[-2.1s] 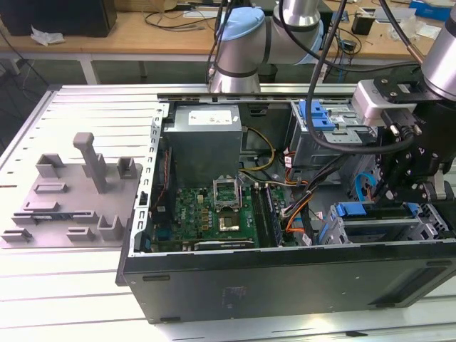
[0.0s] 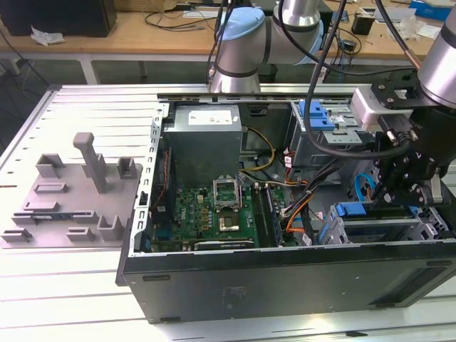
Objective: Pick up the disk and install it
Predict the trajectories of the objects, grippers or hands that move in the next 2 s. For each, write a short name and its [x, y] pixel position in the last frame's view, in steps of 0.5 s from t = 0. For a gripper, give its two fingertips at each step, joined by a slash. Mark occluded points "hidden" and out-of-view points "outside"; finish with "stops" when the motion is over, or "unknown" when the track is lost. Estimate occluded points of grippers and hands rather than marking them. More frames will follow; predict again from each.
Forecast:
gripper: [378, 201]/[380, 205] [378, 201]/[380, 205] [380, 192]/[385, 204] [380, 190]/[386, 202] [378, 185]/[384, 198]

